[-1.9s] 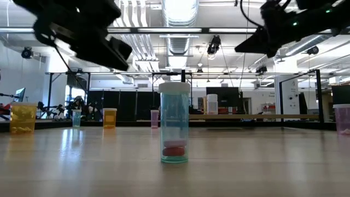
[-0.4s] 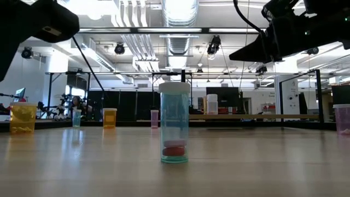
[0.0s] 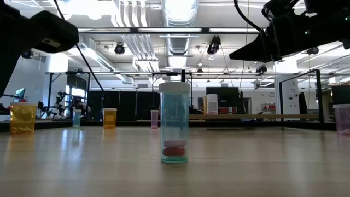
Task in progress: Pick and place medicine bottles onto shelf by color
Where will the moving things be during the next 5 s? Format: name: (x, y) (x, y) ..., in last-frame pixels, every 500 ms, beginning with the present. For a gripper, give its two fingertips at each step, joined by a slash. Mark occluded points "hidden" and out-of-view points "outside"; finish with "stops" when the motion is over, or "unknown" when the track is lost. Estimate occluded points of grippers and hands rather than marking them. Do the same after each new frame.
clear pill bottle with white cap: hidden (14, 80) (193, 70) (205, 98) (209, 113) (206, 118) (207, 120) (210, 120) stops
robot's left gripper: outside (42, 70)/(10, 64) (192, 66)/(191, 65) (212, 100)/(212, 101) (208, 107)/(208, 107) (201, 116)/(201, 116) (207, 99)/(207, 99) (183, 67)/(180, 65) (134, 17)/(133, 17) (123, 28)/(122, 27) (122, 28)/(121, 27)
robot's right gripper: (230, 57)/(230, 57) (230, 57)/(230, 57) (233, 47)/(233, 47) (247, 29)/(247, 29) (247, 31)/(247, 31) (246, 31)/(247, 31) (246, 30)/(246, 31) (247, 46)/(248, 49) (234, 68)/(235, 73) (214, 96)/(219, 99) (199, 106)/(205, 107)

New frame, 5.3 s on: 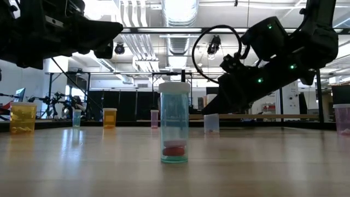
clear pill bottle with white cap: (211, 120) (220, 85) (221, 93) (221, 102) (225, 106) stops
robot's left gripper: (122, 28)/(121, 27) (122, 28)/(121, 28) (122, 28)/(121, 27) (122, 28)/(121, 27) (122, 28)/(121, 28) (122, 27)/(121, 27) (122, 28)/(121, 27) (122, 28)/(121, 28) (122, 29)/(121, 29) (129, 34)/(128, 34) (129, 35)/(128, 35)
robot's right gripper: (203, 113)/(207, 113) (214, 78)/(218, 79) (229, 83)/(234, 84) (218, 100)/(223, 100) (220, 99)/(226, 99) (220, 102)/(226, 102) (218, 100)/(228, 100) (236, 71)/(242, 72) (280, 66)/(281, 68) (298, 50)/(285, 62) (270, 36)/(245, 59)

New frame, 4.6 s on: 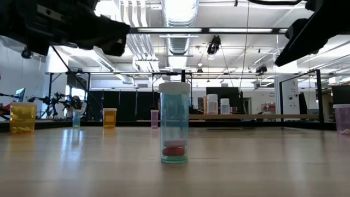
teal pill bottle with white cap: (174, 123) (174, 123) (174, 123) (174, 123) (174, 122) (185, 102) (228, 51) (239, 83) (229, 100) (224, 105) (226, 105)
robot's left gripper: (128, 29)/(127, 28) (129, 36)/(128, 35) (129, 36)/(128, 35) (129, 36)/(128, 35) (129, 35)/(128, 35) (129, 35)/(128, 35) (129, 35)/(128, 35) (130, 32)/(129, 31) (134, 37)/(133, 37) stops
robot's right gripper: (291, 52)/(277, 64) (271, 17)/(238, 49) (191, 37)/(179, 62) (174, 77)/(168, 89) (173, 82)/(169, 90) (178, 72)/(175, 78) (230, 41)/(231, 43) (238, 74)/(241, 75) (225, 93)/(228, 94) (222, 97)/(226, 97) (223, 96)/(228, 97)

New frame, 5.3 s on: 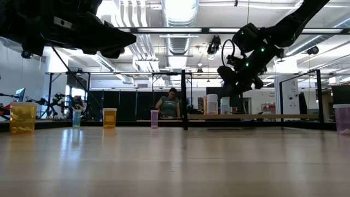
pink pill bottle with white cap: (345, 120) (345, 120) (345, 120) (345, 120) (345, 120) (336, 115) (310, 101) (283, 88) (254, 95) (236, 103) (236, 104)
robot's left gripper: (135, 39)/(134, 39) (134, 42)/(133, 41) (133, 47)/(132, 46) (132, 49)/(131, 49) (132, 49)/(131, 49) (132, 49)/(131, 49) (123, 42)/(122, 42) (121, 45)/(121, 44) (122, 47)/(121, 46) (122, 47)/(122, 46) (130, 43)/(129, 42)
robot's right gripper: (222, 93)/(229, 94) (244, 69)/(249, 71) (313, 69)/(313, 70) (347, 83)/(348, 81) (337, 94)/(339, 91) (343, 109)/(342, 103) (345, 112)/(344, 109) (298, 85)/(298, 84) (234, 88)/(235, 87) (234, 99)/(236, 97) (232, 84)/(236, 82)

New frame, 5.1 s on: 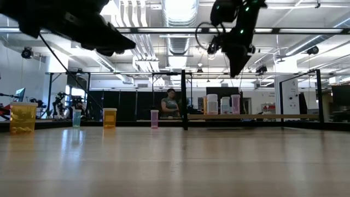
orange pill bottle with white cap: (109, 118) (109, 118) (109, 118) (109, 118) (109, 118) (106, 114) (121, 96) (175, 90) (213, 109) (210, 115) (208, 118)
robot's left gripper: (135, 47)/(135, 46) (129, 73)/(129, 72) (119, 98)/(120, 98) (116, 103)/(119, 106) (108, 109)/(112, 112) (108, 110)/(109, 112) (110, 89)/(109, 88) (186, 78)/(183, 76) (212, 102)/(211, 102) (209, 98)/(209, 97) (194, 50)/(192, 46)
robot's right gripper: (233, 77)/(236, 75) (235, 59)/(235, 59) (240, 36)/(240, 36) (239, 45)/(239, 45) (239, 45)/(238, 45) (239, 45)/(239, 45) (243, 51)/(243, 51) (260, 49)/(260, 49) (266, 48)/(265, 49) (266, 49)/(265, 49) (249, 58)/(248, 59)

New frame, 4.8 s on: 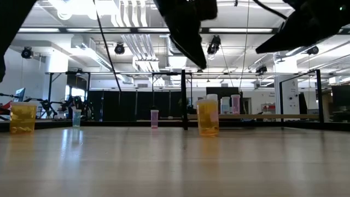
orange pill bottle with white cap: (208, 118) (209, 118) (210, 118) (208, 120) (187, 123) (165, 126) (151, 128) (166, 127) (184, 127) (191, 124) (199, 102)
robot's left gripper: (204, 67)/(203, 63) (167, 36)/(165, 33) (131, 32)/(130, 31) (131, 37)/(130, 36) (131, 38)/(130, 37) (97, 62)/(94, 61) (102, 99)/(79, 100) (101, 82)/(87, 79) stops
robot's right gripper: (257, 51)/(257, 51) (230, 75)/(228, 76) (204, 104)/(205, 102) (202, 97)/(203, 96) (217, 46)/(219, 49) (202, 68)/(207, 74) (174, 82)/(184, 89) (157, 110)/(175, 108) (167, 129)/(183, 124) (173, 130)/(185, 125) (174, 95)/(182, 93)

